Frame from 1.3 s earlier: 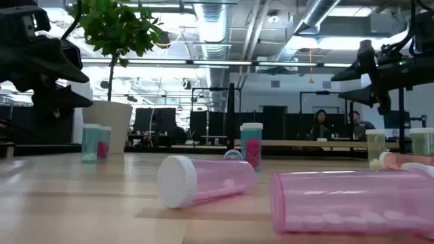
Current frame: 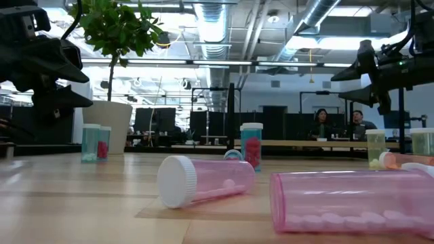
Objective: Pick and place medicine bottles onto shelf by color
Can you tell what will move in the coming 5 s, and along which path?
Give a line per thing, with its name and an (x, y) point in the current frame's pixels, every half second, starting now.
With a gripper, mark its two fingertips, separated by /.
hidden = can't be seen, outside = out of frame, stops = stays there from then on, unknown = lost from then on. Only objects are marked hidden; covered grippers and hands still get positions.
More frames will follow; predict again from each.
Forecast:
robot's right gripper: (331, 84)/(340, 99) (331, 84)/(340, 99) (331, 84)/(340, 99) (331, 84)/(340, 99) (329, 67)/(332, 90) (328, 76)/(331, 99) (329, 57)/(328, 82) (338, 13)/(333, 38) (321, 44)/(331, 63) (334, 68)/(353, 82) (349, 92)/(376, 100)

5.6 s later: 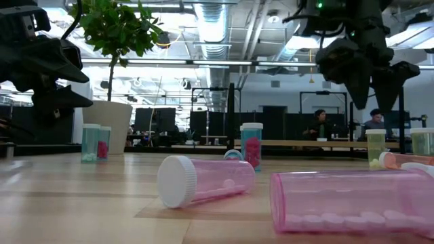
yellow pill bottle: (376, 149) (376, 149) (376, 149) (376, 149) (374, 147) (361, 136) (331, 112) (335, 115) (329, 123) (319, 128) (313, 130)
robot's right gripper: (363, 112)/(389, 117) (368, 134)/(394, 135) (372, 144)/(401, 145) (370, 143)/(394, 145) (366, 140)/(381, 142) (354, 126)/(366, 128) (325, 106)/(336, 107) (330, 111)/(341, 112) (325, 122)/(335, 122) (309, 127)/(318, 128) (308, 131)/(318, 132)

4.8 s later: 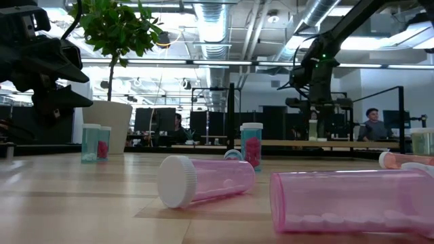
robot's right gripper: (308, 131)/(318, 132) (308, 131)/(319, 132) (303, 117)/(320, 118) (294, 78)/(311, 81) (312, 31)/(329, 36) (335, 27)/(355, 35) (364, 73)/(388, 75) (385, 102)/(417, 103) (407, 122)/outside (405, 134)/outside (405, 135)/outside

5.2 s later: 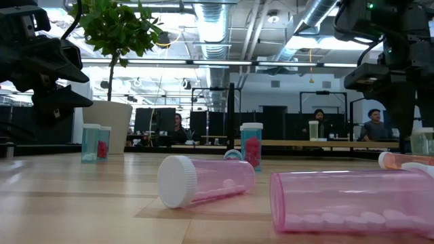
yellow pill bottle: (422, 149) (409, 142) (375, 121) (351, 112) (342, 117) (335, 119) (331, 120) (332, 120) (333, 121) (333, 121) (329, 126)
robot's right gripper: (409, 137)/outside (395, 129)/(417, 131) (367, 106)/(383, 106) (343, 104)/(354, 103) (338, 111)/(345, 111) (327, 110)/(337, 109) (328, 114)/(338, 114) (332, 114)/(338, 114) (332, 114)/(337, 114) (334, 114)/(338, 114) (328, 120)/(332, 120)

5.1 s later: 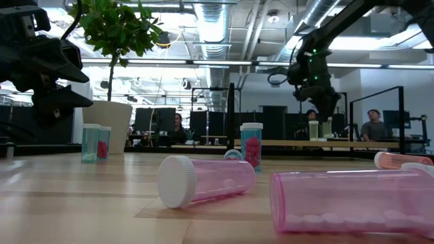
robot's right gripper: (328, 121)/(332, 121) (325, 122)/(329, 123) (324, 123)/(328, 124) (327, 127)/(331, 127) (328, 127)/(332, 128) (334, 119)/(338, 120) (337, 119)/(341, 119) (334, 120)/(337, 120) (334, 119)/(338, 119) (323, 100)/(329, 100) (323, 63)/(330, 63)

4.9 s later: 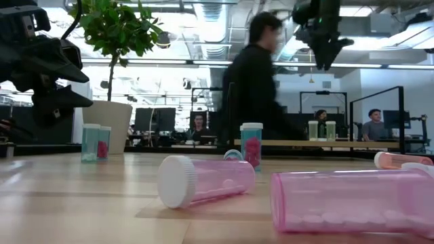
robot's right gripper: (322, 67)/(329, 68) (331, 56)/(338, 57) (364, 63)/(373, 62) (406, 108)/(420, 109) (425, 142)/outside (416, 164)/outside (409, 176)/(433, 175) (410, 173)/(425, 174) (408, 173)/(421, 173) (402, 172)/(417, 173) (399, 172)/(413, 173)

